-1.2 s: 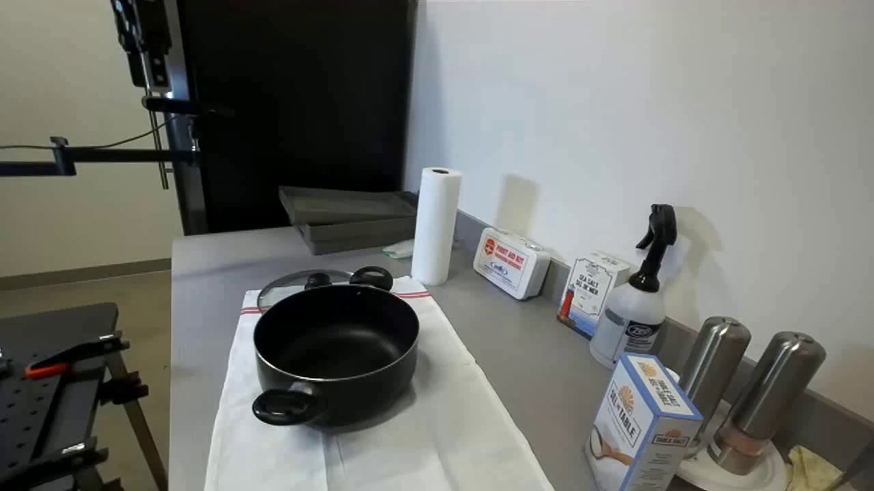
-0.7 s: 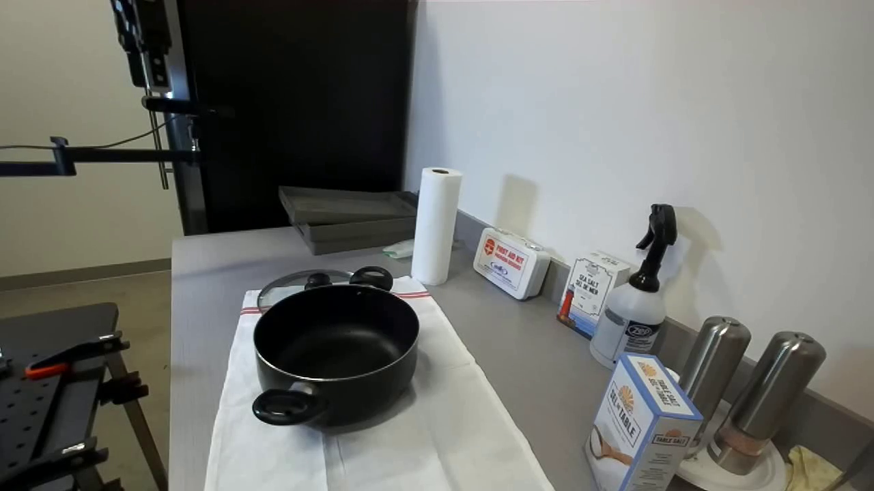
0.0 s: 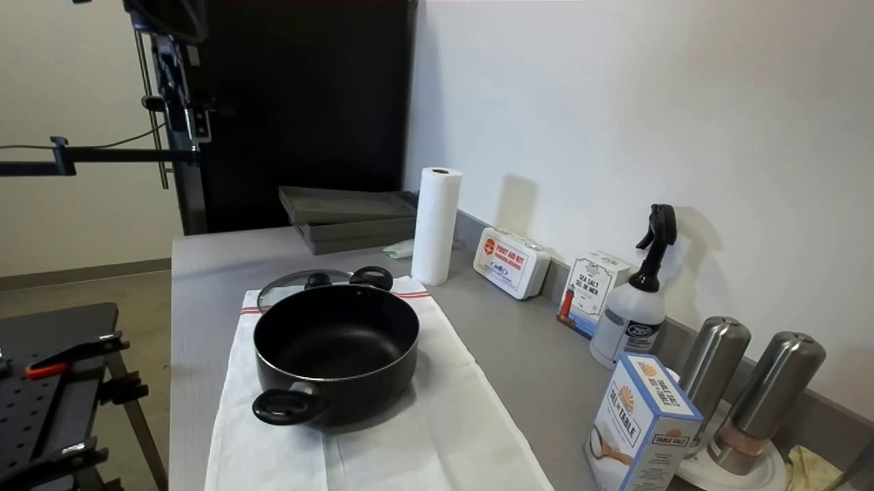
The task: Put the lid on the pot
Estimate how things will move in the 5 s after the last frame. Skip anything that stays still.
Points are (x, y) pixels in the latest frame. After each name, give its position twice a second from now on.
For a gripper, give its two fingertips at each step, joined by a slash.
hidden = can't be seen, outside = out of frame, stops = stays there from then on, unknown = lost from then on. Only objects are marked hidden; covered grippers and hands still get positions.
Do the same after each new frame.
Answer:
glass lid with black knob: (313, 293) (313, 293) (313, 293) (313, 293) (313, 293) (313, 293) (311, 291) (310, 290) (309, 288) (292, 266) (279, 248)
gripper: (203, 142)/(184, 133) (242, 197)/(218, 186) (273, 231)/(247, 217) (300, 252)/(274, 237) (318, 274)/(291, 259) (324, 287)/(296, 273) (324, 286)/(304, 277) (324, 286)/(309, 279) (319, 278)/(304, 271) (302, 254)/(286, 248) (286, 233)/(270, 227)

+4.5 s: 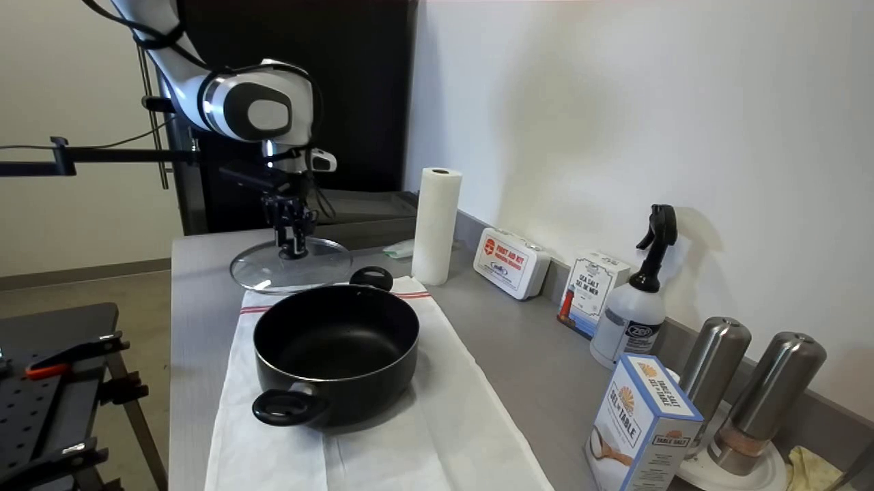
glass lid with black knob: (291, 265) (278, 247) (292, 254) (308, 263) (320, 280) (331, 298) (338, 311) (341, 320) stops
gripper: (300, 253)/(285, 246) (286, 232)/(270, 226) (290, 223)/(275, 217) (312, 237)/(299, 230) (325, 264)/(315, 253) (333, 279)/(325, 267) (342, 293)/(336, 280) (345, 302)/(339, 289) stops

